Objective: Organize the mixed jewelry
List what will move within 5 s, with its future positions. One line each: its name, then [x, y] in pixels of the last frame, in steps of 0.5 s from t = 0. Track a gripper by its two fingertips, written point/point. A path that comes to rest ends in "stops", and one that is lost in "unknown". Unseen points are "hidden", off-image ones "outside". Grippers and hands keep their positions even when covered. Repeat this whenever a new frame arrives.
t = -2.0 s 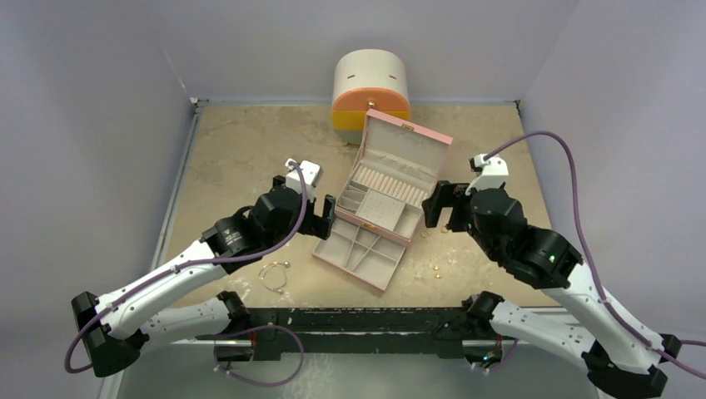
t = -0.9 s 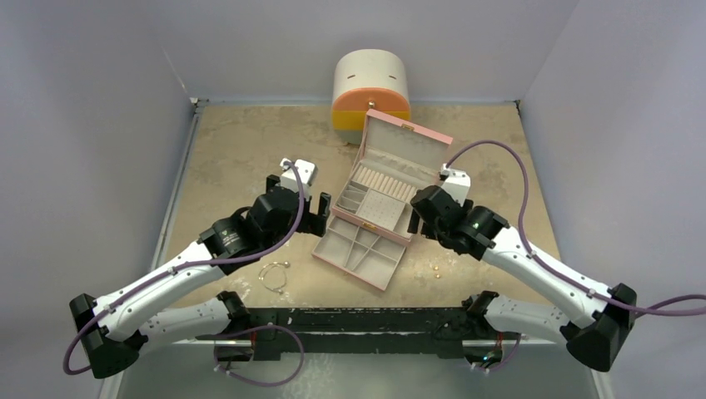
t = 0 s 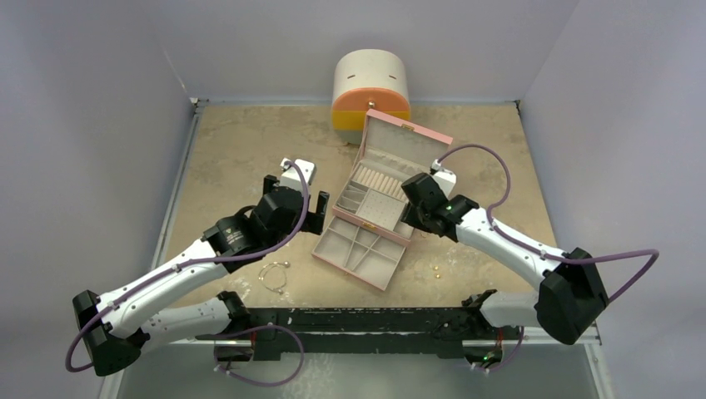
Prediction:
pink jewelry box: [381, 201] [381, 201] [381, 201] [381, 201] [381, 201] [369, 207] [361, 212] [367, 204] [366, 197] stops
robot's right gripper: [407, 216]/[417, 220] [412, 218]/[422, 222] [410, 222]/[419, 226] [416, 225]/[416, 225] [415, 225]/[415, 225] [406, 219]/[406, 219] [403, 219]/[403, 219] [410, 210]/[410, 210] [406, 201]/[406, 201] [407, 188]/[422, 192] [430, 231]/[443, 236]

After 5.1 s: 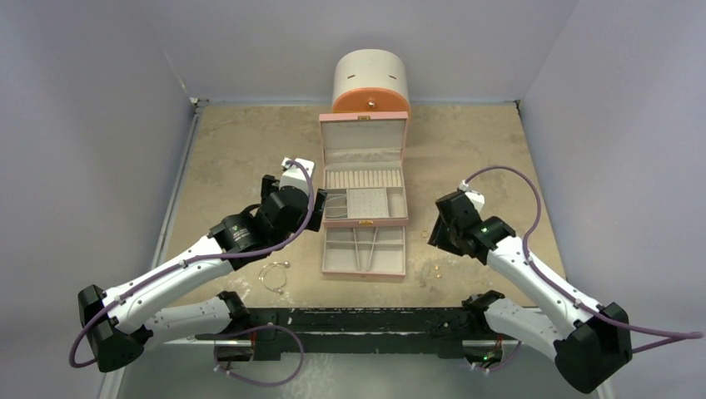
small gold stud earring: [436, 268] [436, 268] [436, 268] [436, 268] hidden hidden hidden [363, 216] [363, 223] stops
robot's left gripper: [282, 197]/[316, 206] [282, 195]/[316, 204] [282, 195]/[316, 204] [283, 195]/[316, 204] [283, 195]/[316, 205] [286, 197]/[320, 206] [310, 198]/[337, 207] [342, 205]/[359, 222] [359, 210]/[368, 228] stops
robot's right gripper: [432, 240]/[445, 244] [434, 258]/[442, 261] [435, 266]/[440, 267] [437, 265]/[437, 265] [436, 262]/[436, 262] [409, 238]/[409, 238] [380, 224]/[380, 224] [368, 219]/[368, 219] [360, 223]/[360, 223] [362, 230]/[362, 230] [365, 231]/[365, 231]

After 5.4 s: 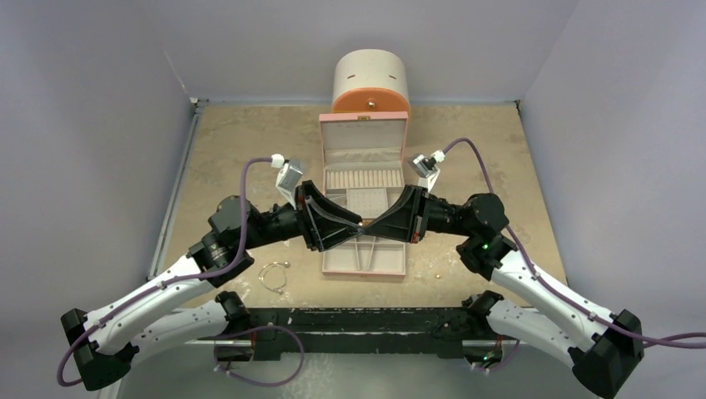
robot's left gripper: [361, 218]/[363, 227] [363, 221]/[364, 226] [363, 223]/[364, 225] [359, 218]/[360, 219] [361, 210]/[363, 211] [362, 209]/[364, 210] [359, 204]/[360, 204] stops
robot's right gripper: [364, 229]/[364, 229] [364, 230]/[364, 230] [364, 229]/[364, 229] [375, 234]/[375, 227] [393, 228]/[406, 226] [396, 233]/[411, 233] stops

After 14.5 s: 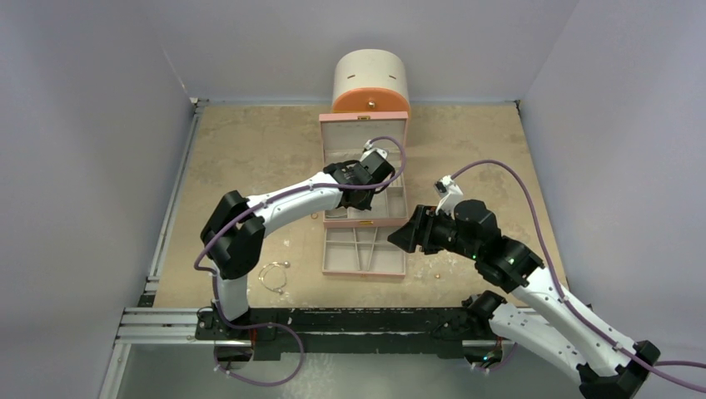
robot's left gripper: [356, 200]/[358, 201] [358, 201]/[359, 202] [357, 200]/[359, 201] [358, 200]/[359, 201] [358, 201]/[360, 202] [358, 201]/[360, 202] [357, 201]/[360, 202] [351, 199]/[360, 202] [348, 193]/[360, 197] [329, 189]/[344, 193] [312, 196]/[328, 201]
robot's right gripper: [389, 237]/[404, 236] [389, 237]/[404, 236] [389, 237]/[404, 236] [390, 237]/[405, 236] [390, 237]/[405, 236] [390, 237]/[405, 236] [389, 237]/[405, 236] [389, 237]/[406, 236] [397, 241]/[415, 241] [419, 253]/[435, 258] [432, 268]/[441, 274]

